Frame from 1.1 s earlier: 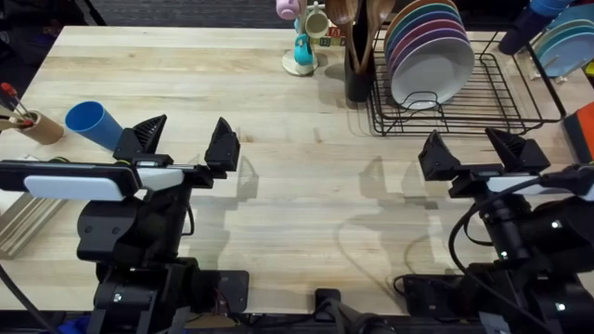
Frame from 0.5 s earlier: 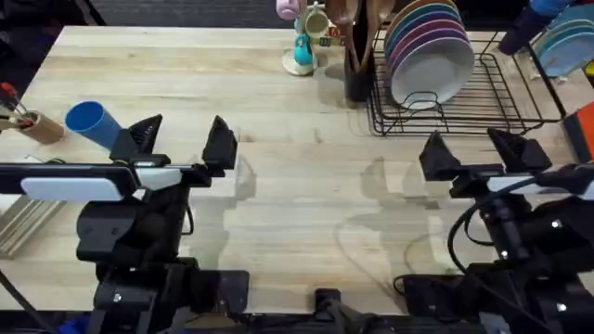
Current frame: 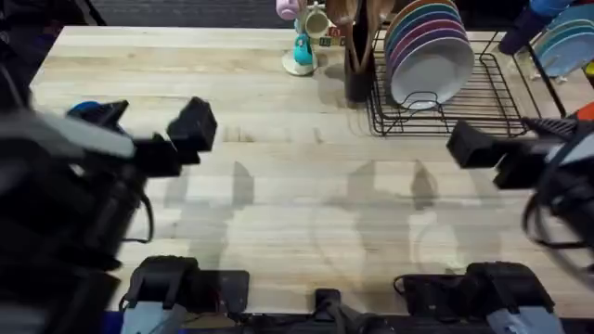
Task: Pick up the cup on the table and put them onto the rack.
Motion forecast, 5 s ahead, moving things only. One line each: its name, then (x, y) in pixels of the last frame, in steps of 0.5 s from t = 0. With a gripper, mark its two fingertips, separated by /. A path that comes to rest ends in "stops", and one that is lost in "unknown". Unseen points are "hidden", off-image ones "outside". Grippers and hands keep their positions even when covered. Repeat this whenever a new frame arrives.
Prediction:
blue plastic cup: (98, 126) (98, 126) (98, 126) (98, 126) (98, 126) (98, 126) (98, 126) (100, 126) (123, 109) (173, 67) (248, 45)
left gripper: (127, 101)/(195, 97) (120, 70)/(189, 65) (113, 39)/(184, 33) (102, 63)/(171, 54) (91, 88)/(159, 74) (84, 111)/(149, 93) (93, 120)/(148, 104) (101, 117)/(132, 109) (127, 98)/(138, 95) (177, 55)/(188, 53) (251, 32)/(261, 32)
right gripper: (459, 121)/(522, 118) (469, 88)/(534, 90) (479, 56)/(546, 61) (479, 54)/(545, 61) (479, 52)/(544, 60) (479, 51)/(544, 59) (479, 51)/(544, 59) (479, 51)/(544, 59) (480, 52)/(545, 60) (482, 53)/(548, 61) (488, 58)/(555, 67)

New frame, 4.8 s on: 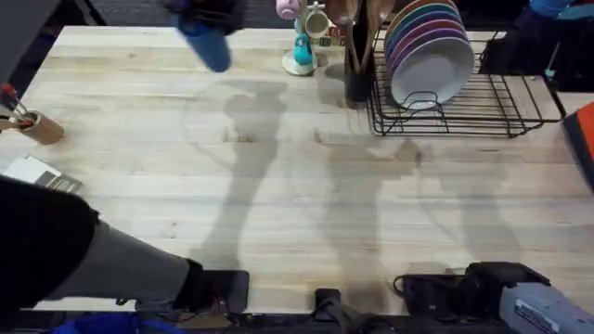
blue plastic cup: (203, 42) (316, 49) (379, 55) (402, 82) (399, 94) (394, 100) (397, 101) stops
left gripper: (206, 30)/(217, 28) (317, 35)/(328, 39) (381, 43)/(392, 48) (405, 73)/(414, 79) (403, 87)/(412, 94) (398, 96)/(407, 103) (399, 95)/(410, 104) (400, 89)/(416, 101) (401, 80)/(423, 94) (401, 74)/(427, 90) outside
right gripper: (484, 54)/(549, 62) (494, 65)/(564, 74) (498, 70)/(572, 80) (495, 85)/(570, 95) stops

